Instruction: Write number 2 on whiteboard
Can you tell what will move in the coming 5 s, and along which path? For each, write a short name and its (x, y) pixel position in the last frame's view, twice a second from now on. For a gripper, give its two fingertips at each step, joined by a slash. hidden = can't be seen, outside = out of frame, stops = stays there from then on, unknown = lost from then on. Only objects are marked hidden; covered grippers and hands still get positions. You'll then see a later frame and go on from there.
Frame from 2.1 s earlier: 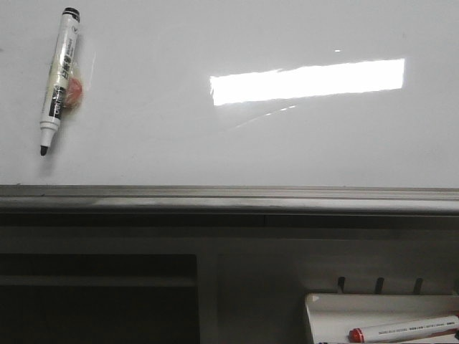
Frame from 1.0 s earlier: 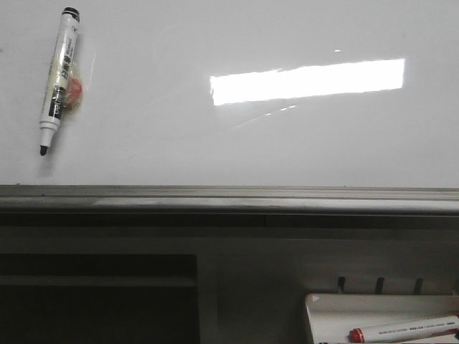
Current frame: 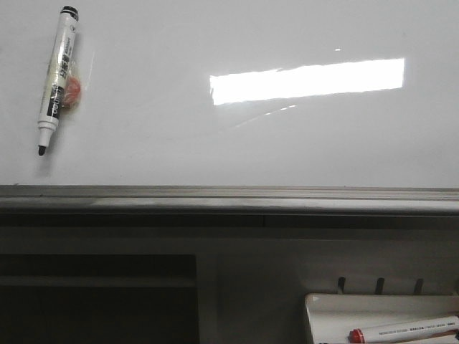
black whiteboard marker with taped red magnet: (60, 80) (60, 80) (60, 80) (60, 80) (60, 80) (63, 81) (74, 84) (86, 38) (121, 71) (156, 104) (164, 109)
left gripper: outside outside outside outside (53, 96)/(37, 83) (82, 108)/(57, 81) (84, 120)/(63, 100) (86, 86)/(61, 63) (110, 120)/(90, 87) (133, 153)/(118, 112) (139, 158)/(125, 114)
right gripper: outside outside outside outside outside outside outside outside outside (184, 102)/(165, 70) (191, 109)/(173, 80)

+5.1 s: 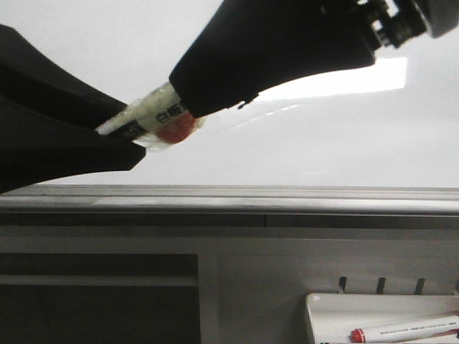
black whiteboard marker with taped red magnet: (164, 108) (161, 72) (205, 9) (202, 27) (212, 65) (227, 104) (239, 108) (216, 81) (131, 54) (90, 44) (51, 31)
left gripper: (139, 158)/(125, 114) (36, 60)/(9, 0) outside outside outside outside outside outside (81, 86)/(55, 31) (89, 102)/(65, 51) (59, 79)/(34, 51)
right gripper: (192, 110)/(175, 82) (186, 77)/(171, 50) outside (212, 33)/(205, 16) (226, 64)/(219, 46) (244, 103)/(235, 84) (260, 106)/(251, 85) (239, 76)/(228, 53) (152, 47)/(135, 22) outside outside

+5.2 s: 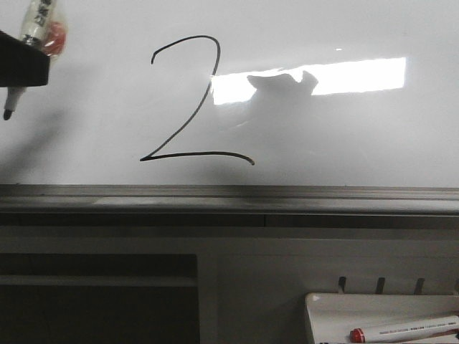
black whiteboard marker with taped red magnet: (36, 26) (60, 74) (70, 75) stops
left gripper: (47, 70)/(22, 52) (70, 106)/(56, 46) (87, 109)/(79, 43) outside outside outside outside outside outside outside outside

